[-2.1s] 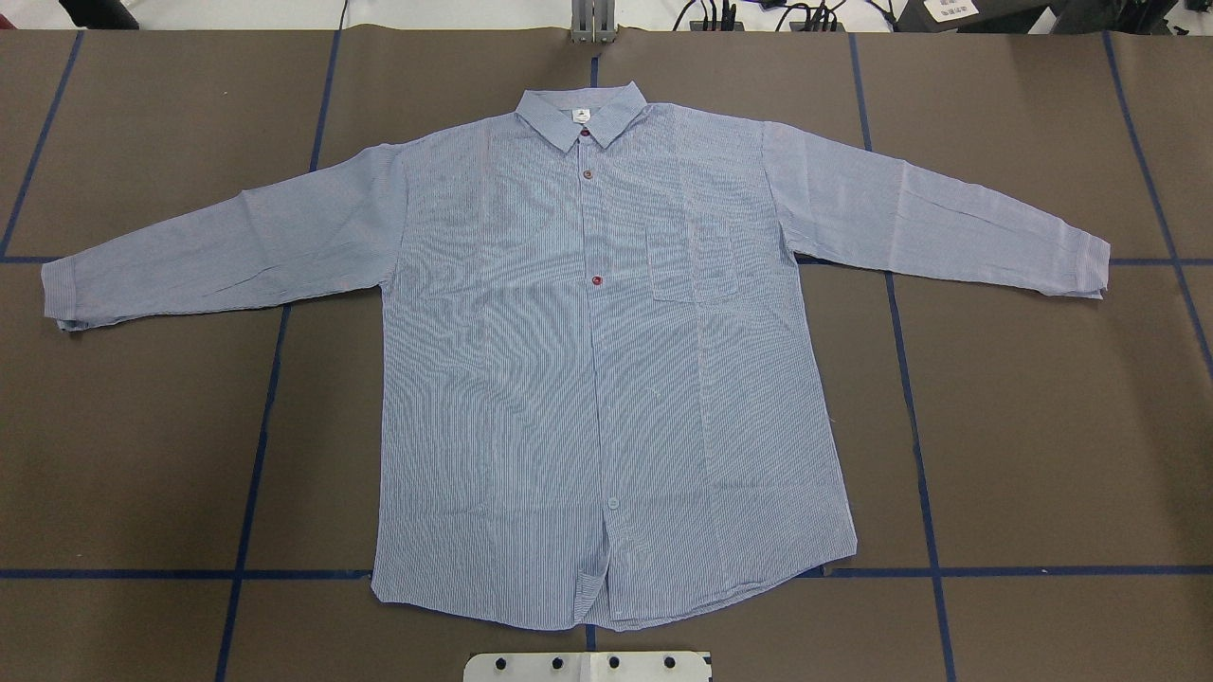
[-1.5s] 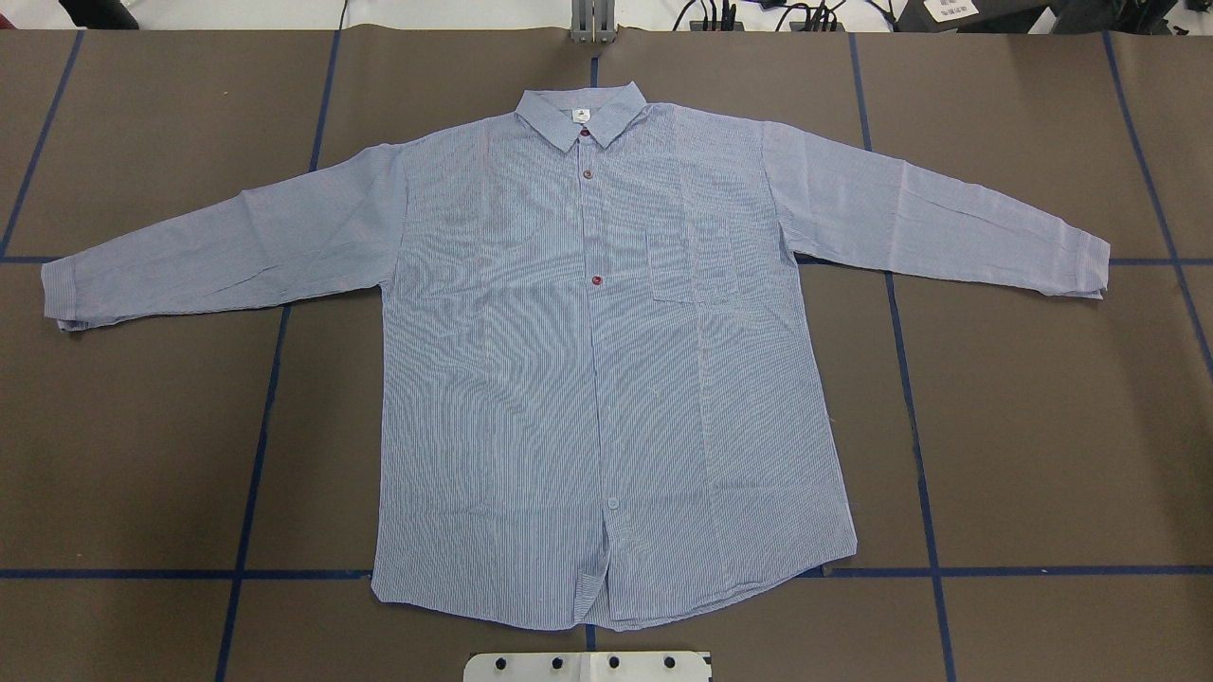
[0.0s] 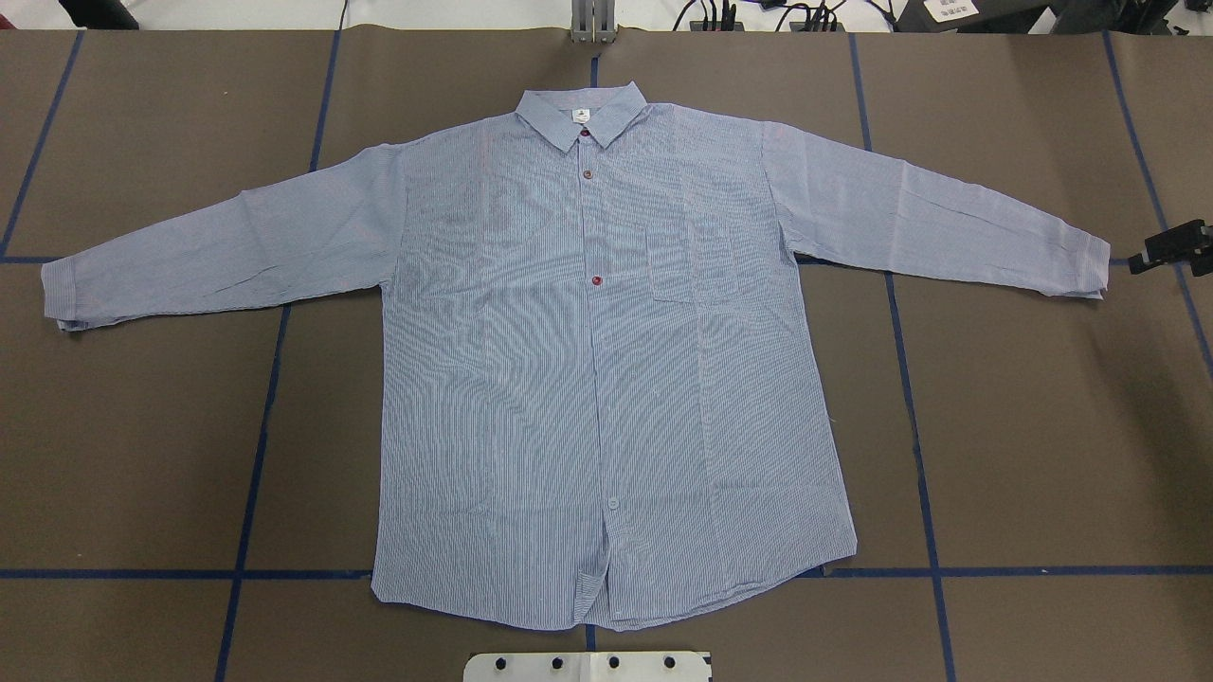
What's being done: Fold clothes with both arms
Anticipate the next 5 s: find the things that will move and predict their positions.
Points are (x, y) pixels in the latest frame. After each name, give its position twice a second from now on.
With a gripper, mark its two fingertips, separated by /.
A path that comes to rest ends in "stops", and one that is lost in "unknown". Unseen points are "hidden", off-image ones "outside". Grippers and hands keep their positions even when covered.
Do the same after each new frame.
robot's right gripper: (1138, 267)/(1197, 269) (1098, 273)/(1154, 276) (1081, 280)/(1128, 282) (1082, 284)/(1122, 286) (1092, 289)/(1115, 290) stops

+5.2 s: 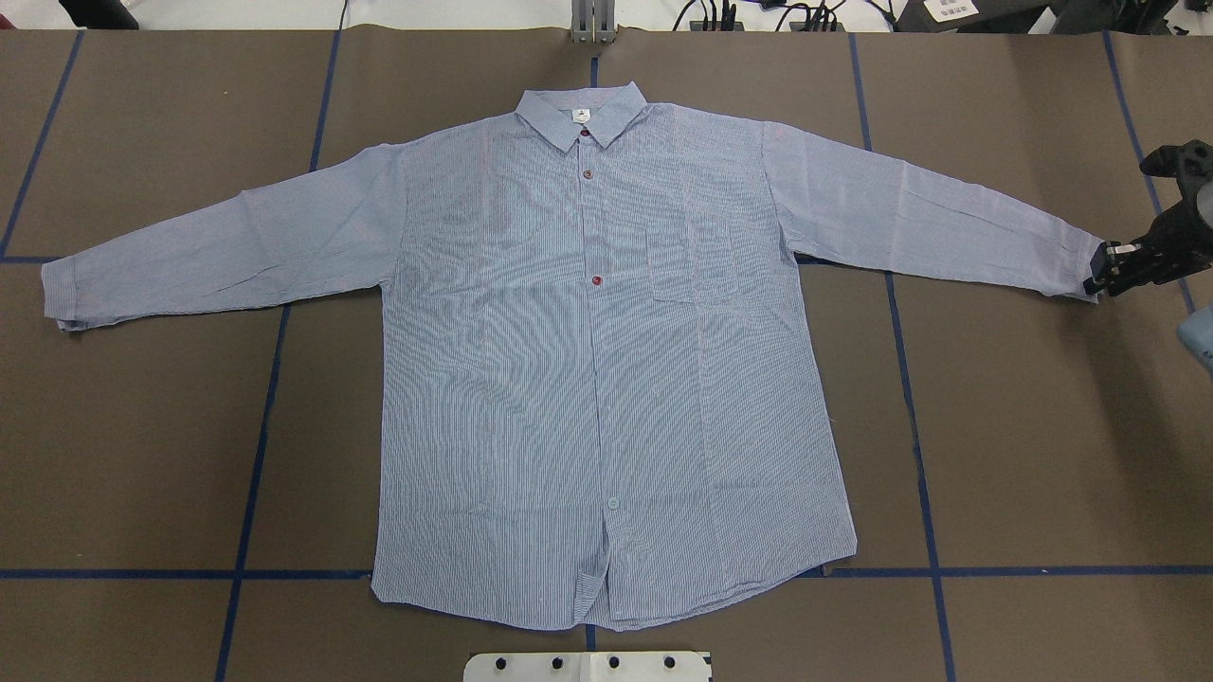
blue striped shirt: (593, 341) (593, 341) (593, 341) (583, 344) (570, 347) (563, 350) stops
robot's right gripper: (1088, 289)/(1109, 290) (1087, 290)/(1103, 291) (1087, 277)/(1088, 277) (1067, 211)/(1067, 211) (889, 192)/(890, 192) (694, 169)/(695, 169) (591, 154)/(591, 154) (544, 177)/(545, 176) (508, 208)/(509, 207) (491, 221)/(492, 220) (445, 240)/(478, 220)

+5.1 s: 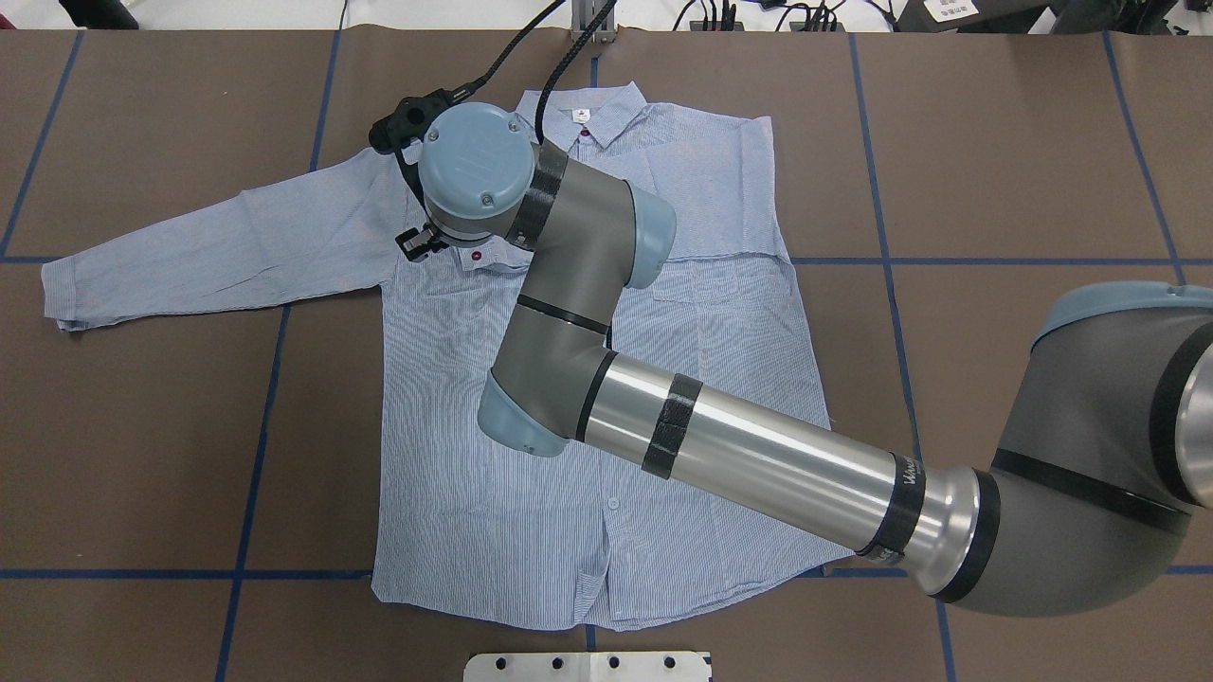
blue striped shirt: (557, 354) (557, 354) (557, 354) (557, 354) (557, 354) (557, 354) (557, 354) (557, 354) (558, 354) (568, 353) (582, 354)
robot's left gripper: outside outside outside outside/(27, 257) (4, 292)/(53, 280) (24, 298)/(64, 289) (36, 300)/(64, 294) (45, 299)/(66, 295) (77, 290)/(77, 290) (158, 194)/(158, 194) (290, 100)/(291, 100)
robot's right gripper: (441, 242)/(481, 218) (441, 235)/(508, 201) (589, 204)/(663, 181) (728, 190)/(808, 172) (753, 192)/(833, 175) (756, 194)/(836, 178) (756, 197)/(835, 180) (756, 199)/(835, 182) (765, 204)/(844, 187) (842, 224)/(921, 210) (980, 229)/(1058, 213)

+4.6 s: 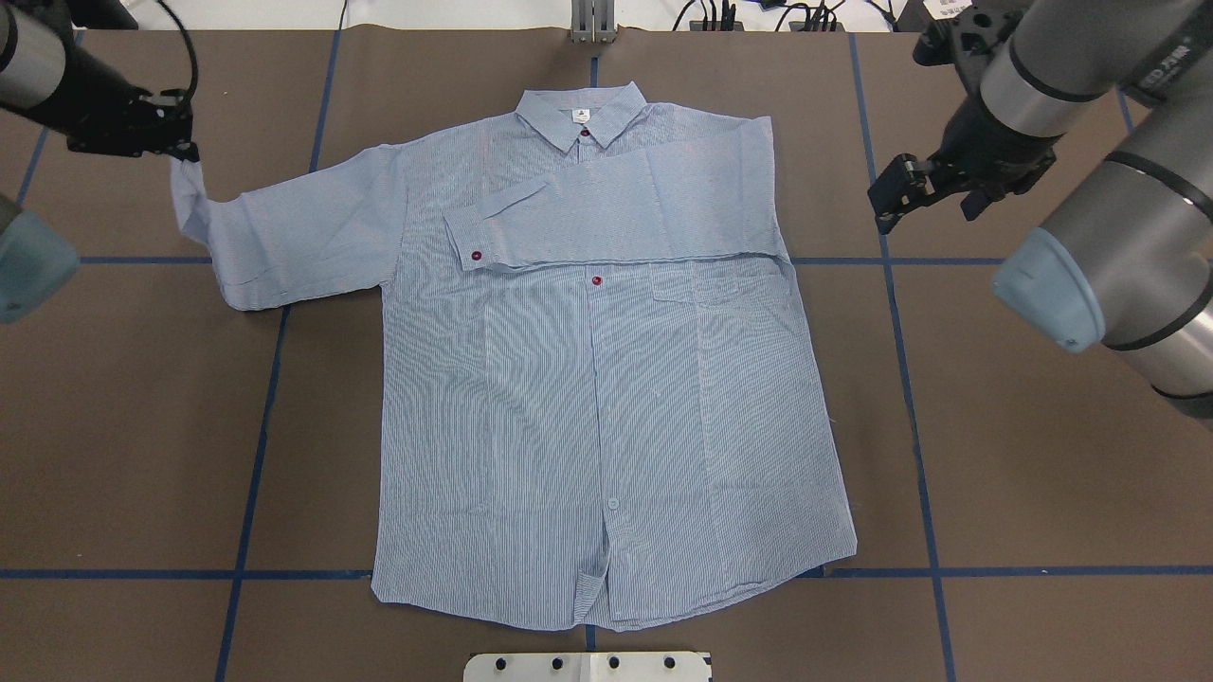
blue striped shirt: (570, 352) (587, 356) (601, 364) stops
robot's left gripper: (194, 155)/(195, 154) (350, 100)/(351, 100) (530, 108)/(531, 107) (596, 142)/(597, 142) (636, 212)/(637, 212) (681, 282)/(681, 282) (692, 313)/(735, 287) (604, 324)/(671, 288) (477, 332)/(550, 305) (434, 342)/(508, 317) (433, 341)/(507, 317)
robot's right gripper: (884, 227)/(963, 214) (1001, 230)/(1079, 215) (1041, 232)/(1121, 219) (1055, 229)/(1136, 217) (1056, 228)/(1137, 216) (1054, 226)/(1135, 213) (1048, 225)/(1129, 214) (1002, 236)/(1079, 235) (898, 346)/(969, 350) (829, 466)/(903, 469) (814, 523)/(884, 524)

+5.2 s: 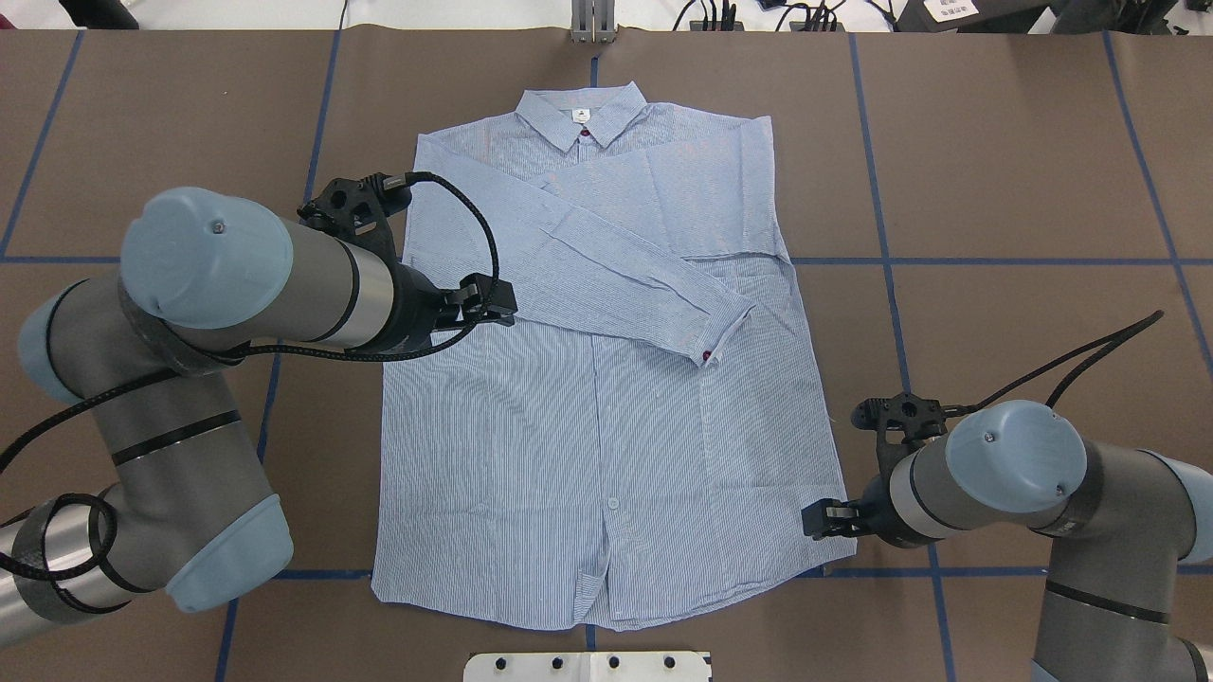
robot's left gripper: (433, 341)/(507, 317) (432, 341)/(506, 317) (432, 341)/(506, 317) (432, 341)/(506, 317) (429, 343)/(504, 318) (429, 343)/(503, 318) (403, 369)/(476, 345) (381, 516)/(452, 490) (370, 579)/(437, 552) (368, 582)/(427, 559) (363, 581)/(415, 561)
robot's right gripper: (816, 530)/(884, 530) (826, 540)/(872, 540) (840, 545)/(861, 545) (840, 547)/(865, 547) (839, 547)/(867, 547) (849, 547)/(850, 547) (838, 550)/(839, 550) (832, 537)/(833, 537) (832, 525)/(833, 525) stops

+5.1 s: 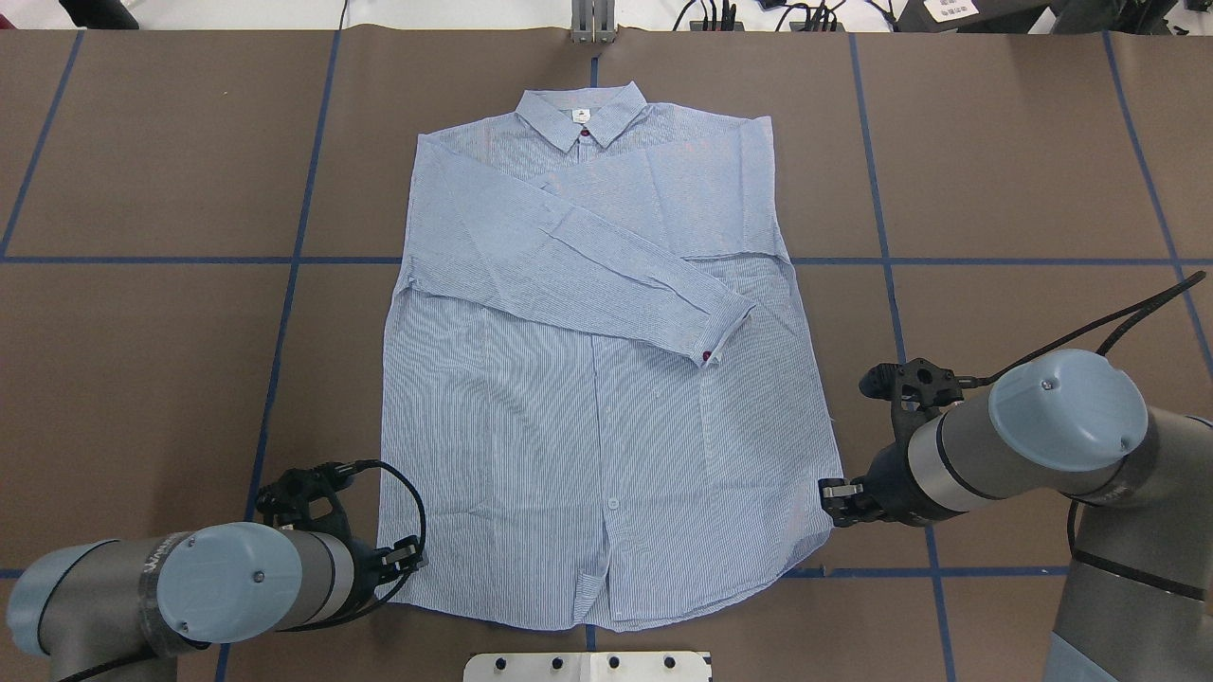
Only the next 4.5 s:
blue striped shirt: (605, 368) (605, 368) (605, 368) (605, 368) (605, 368) (601, 386) (600, 411) (601, 407) (601, 378) (601, 358)
robot's left gripper: (363, 581)/(413, 561) (364, 580)/(409, 563) (373, 578)/(403, 566) (379, 575)/(392, 570) (383, 574)/(384, 574) (364, 591)/(365, 591) (347, 621)/(348, 621) (366, 599)/(367, 599) (364, 494)/(365, 494) (351, 485)/(352, 485)
robot's right gripper: (836, 517)/(837, 517) (838, 513)/(838, 513) (838, 512)/(838, 512) (838, 512)/(838, 512) (838, 514)/(839, 514) (857, 543)/(858, 543) (871, 584)/(871, 584) (869, 553)/(870, 553) (854, 502)/(855, 503) (859, 489)/(859, 489)

